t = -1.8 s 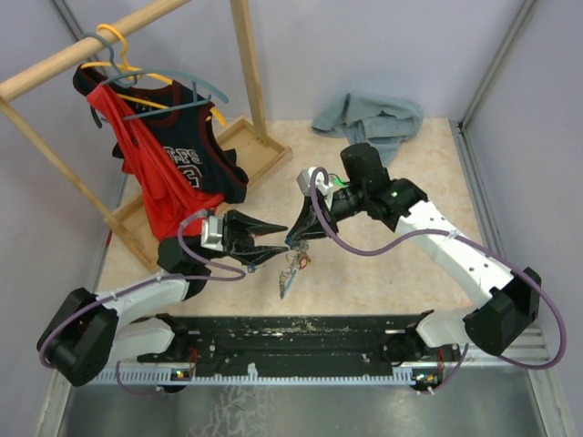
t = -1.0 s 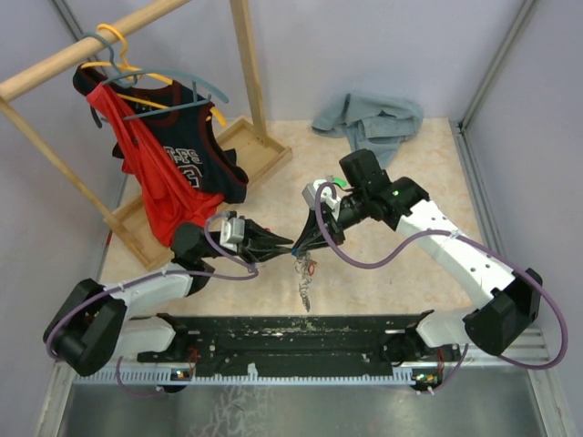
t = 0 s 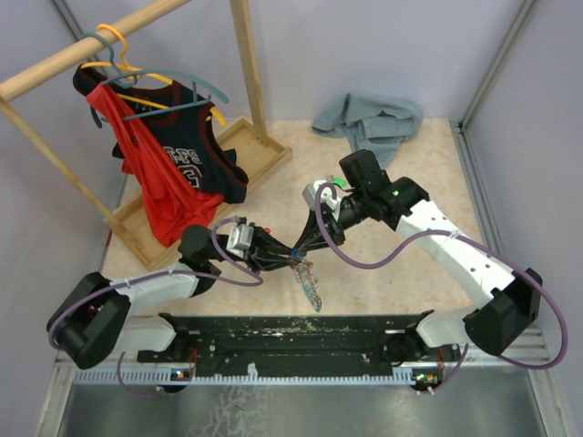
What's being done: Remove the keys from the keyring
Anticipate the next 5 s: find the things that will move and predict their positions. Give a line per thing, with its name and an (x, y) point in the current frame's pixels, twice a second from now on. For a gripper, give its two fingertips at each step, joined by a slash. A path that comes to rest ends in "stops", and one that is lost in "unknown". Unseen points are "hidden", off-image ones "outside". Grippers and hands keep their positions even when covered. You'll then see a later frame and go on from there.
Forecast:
large metal keyring with light blue handle and tagged keys: (309, 285) (313, 282) (312, 267) (310, 259) (311, 262) (309, 262) (302, 258) (302, 258) (308, 262) (314, 265) (316, 266)
key with blue tag: (297, 255) (298, 252) (305, 241) (309, 232) stops
robot's left gripper: (301, 256)/(301, 262) (303, 261)/(303, 261) (301, 251)/(301, 251) (294, 241)/(294, 241) (294, 235)/(296, 243) (299, 225)/(299, 229) (303, 225)/(304, 230) (308, 228)/(308, 237) (302, 232)/(301, 240) (297, 226)/(297, 232) (309, 229)/(309, 236)
robot's right gripper: (294, 251)/(293, 250) (294, 251)/(293, 250) (302, 234)/(302, 233) (311, 226)/(310, 225) (312, 226)/(311, 225) stops

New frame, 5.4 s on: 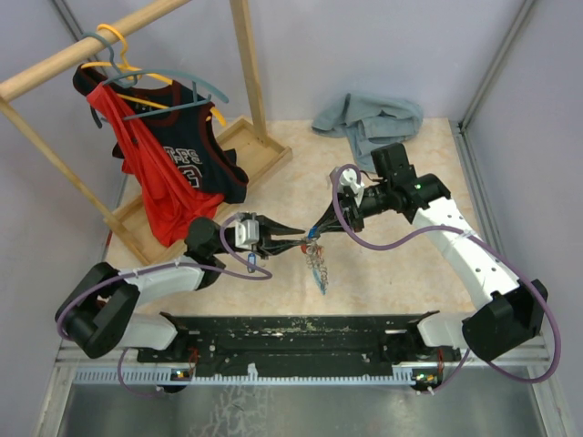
large metal keyring with light blue handle and tagged keys: (317, 267) (314, 267) (316, 266) (316, 266) (316, 266) (314, 266) (310, 261) stops

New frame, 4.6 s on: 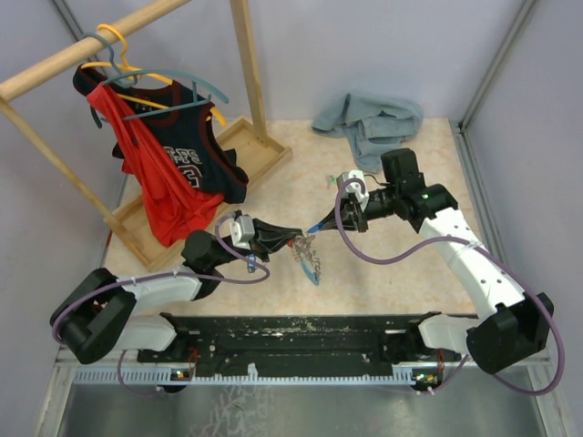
large metal keyring with light blue handle and tagged keys: (307, 259) (310, 260) (313, 258) (314, 257) (313, 261) (315, 265) (317, 267) (316, 267) (315, 265) (315, 266) (323, 268)
key with blue tag: (313, 230) (317, 232) (319, 235) (320, 237) (322, 238) stops
robot's left gripper: (301, 231)/(301, 231) (293, 222)/(296, 232) (306, 225)/(308, 236) (314, 229)/(313, 239) (312, 234)/(311, 243) (311, 218)/(312, 226) (317, 224)/(318, 234) (317, 225)/(317, 237) (321, 229)/(320, 241) (322, 230)/(321, 243) (318, 234)/(317, 247)
robot's right gripper: (319, 226)/(318, 225) (320, 227)/(319, 226) (321, 230)/(321, 229) (323, 231)/(323, 230) (324, 233)/(323, 232) stops

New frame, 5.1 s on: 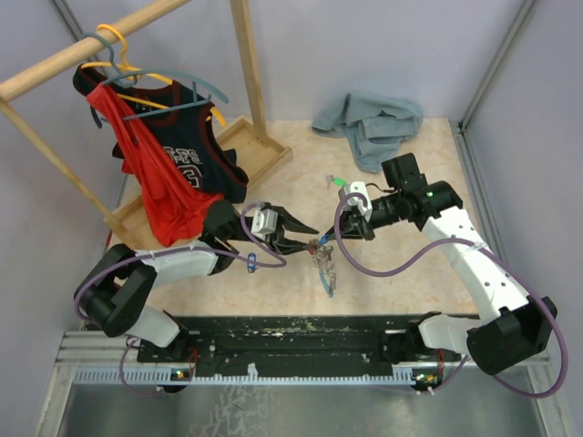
large metal keyring with light blue handle and tagged keys: (325, 269) (323, 269) (316, 266) (317, 269) (329, 269) (333, 265) (334, 263) (330, 269) (334, 261) (331, 250) (332, 248)
robot's left gripper: (318, 234)/(317, 247) (315, 227)/(315, 239) (319, 231)/(319, 243) (319, 233)/(318, 247) (319, 237)/(318, 250) (321, 243)/(320, 254) (318, 245)/(318, 252) (320, 248)/(320, 254) (322, 245)/(322, 251) (322, 242)/(322, 247) (321, 240)/(321, 246)

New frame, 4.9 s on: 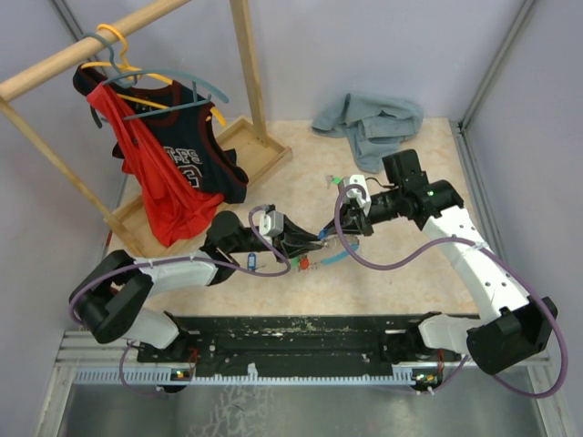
large metal keyring with light blue handle and tagged keys: (332, 249) (332, 245) (329, 243) (327, 241) (325, 242) (321, 252) (326, 247) (318, 238) (328, 237) (323, 233) (323, 236)
key with blue tag: (322, 236) (321, 231) (319, 227) (318, 224) (317, 221) (317, 221) (317, 222) (316, 220) stops
robot's left gripper: (321, 240)/(321, 246) (321, 236)/(322, 242) (317, 230)/(319, 238) (316, 227)/(319, 233) (309, 221)/(310, 222) (310, 226)/(313, 232) (315, 230)/(318, 238) (316, 225)/(318, 229) (314, 223)/(315, 225) stops
robot's right gripper: (324, 231)/(323, 230) (322, 227)/(322, 226) (321, 222)/(321, 221) (319, 220)/(319, 219) (318, 215)/(318, 214) (317, 215)/(317, 214) stops

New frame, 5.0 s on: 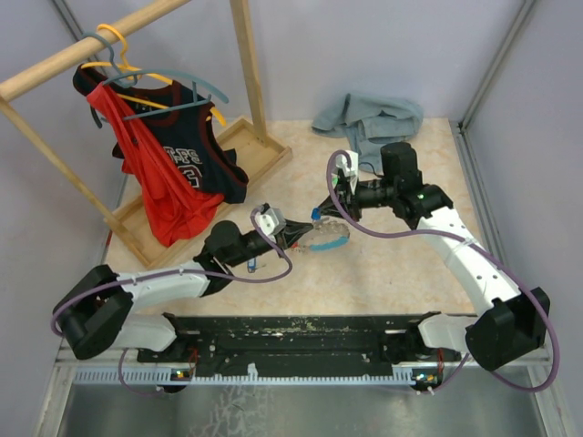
large metal keyring with light blue handle and tagged keys: (323, 237) (320, 242) (322, 247) (319, 230) (319, 233) (325, 234) (327, 231) (321, 227) (309, 231) (315, 246) (319, 252)
robot's left gripper: (312, 225)/(312, 225) (312, 225)/(312, 226) (311, 220)/(314, 229) (311, 219)/(316, 234) (295, 213)/(306, 237) (303, 218)/(313, 236) (308, 225)/(308, 225) (309, 217)/(309, 217) (299, 223)/(299, 223) (303, 233)/(303, 233) (310, 236)/(310, 236)

